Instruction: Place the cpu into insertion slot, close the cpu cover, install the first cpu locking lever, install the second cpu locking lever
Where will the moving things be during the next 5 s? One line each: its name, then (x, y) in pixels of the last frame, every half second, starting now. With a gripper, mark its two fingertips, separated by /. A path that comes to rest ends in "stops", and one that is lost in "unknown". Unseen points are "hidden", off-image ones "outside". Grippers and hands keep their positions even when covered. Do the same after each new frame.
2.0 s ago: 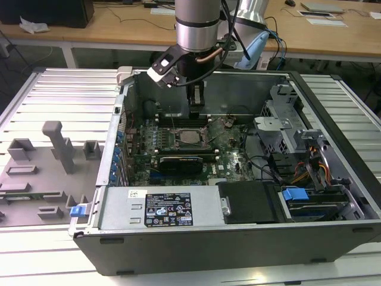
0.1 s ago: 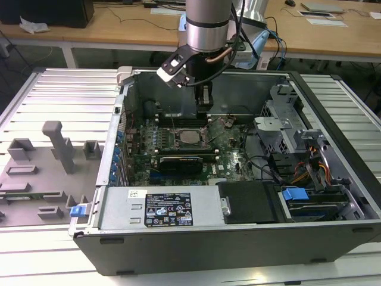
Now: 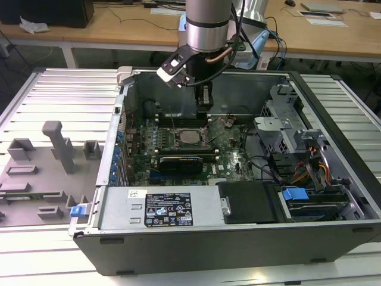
gripper: (201, 118)/(201, 118) (204, 118)/(204, 118) (207, 118)/(207, 118) (210, 118)/(210, 118) (212, 118)/(212, 118) (214, 118)/(213, 118) (215, 118)/(215, 118) (219, 118)/(219, 118) (223, 118)/(223, 118) (226, 118)/(226, 118) (229, 118)/(229, 118)

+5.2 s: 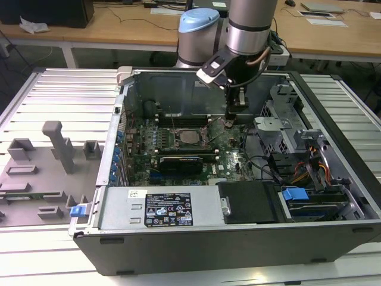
metal CPU cover: (214, 130) (214, 130) (213, 130) (212, 129) (212, 129) (211, 129) (209, 128) (207, 128) (204, 128) (196, 133) (190, 137)
gripper: (230, 119)/(230, 119) (231, 122)/(231, 121) (231, 125)/(231, 125) (230, 128)/(230, 127) (226, 128)/(226, 128) (225, 128)/(225, 128) (221, 128)/(221, 128) (217, 128)/(217, 128) (213, 128)/(213, 128) (207, 128)/(207, 128) (205, 128)/(205, 128)

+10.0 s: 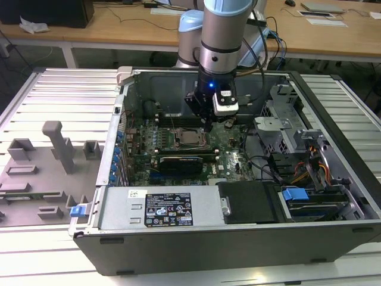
CPU locking lever: (203, 138) (203, 138) (203, 138) (203, 138) (203, 138) (202, 138) (201, 138) (199, 138) (196, 139) (194, 140) (193, 141)
gripper: (208, 130)/(208, 130) (208, 131)/(208, 130) (208, 131)/(208, 131) (208, 132)/(208, 132) (206, 133)/(206, 133) (204, 134)/(204, 134) (203, 135)/(203, 135) (200, 136)/(200, 136) (192, 136)/(192, 136) (187, 136)/(186, 136) (184, 137)/(184, 137)

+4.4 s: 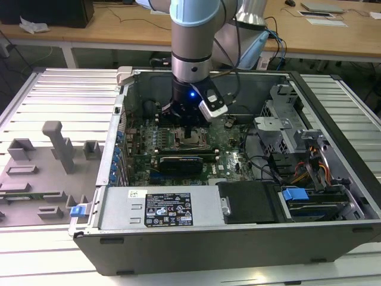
gripper: (187, 136)/(187, 136) (185, 137)/(184, 137) (183, 138)/(183, 138) (181, 138)/(181, 138) (180, 139)/(180, 139) (180, 139)/(180, 139) (180, 140)/(180, 140) (181, 140)/(181, 140) (181, 140)/(181, 140) (182, 138)/(181, 138) (183, 137)/(183, 137)

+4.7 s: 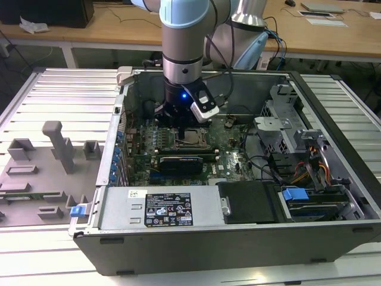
gripper: (182, 137)/(181, 137) (185, 137)/(185, 137) (189, 137)/(189, 137) (192, 137)/(191, 137) (192, 132)/(192, 132) (192, 131)/(192, 131) (192, 131)/(192, 131) (192, 131)/(192, 131) (192, 130)/(192, 131) (191, 130)/(190, 131) (181, 131)/(180, 131)

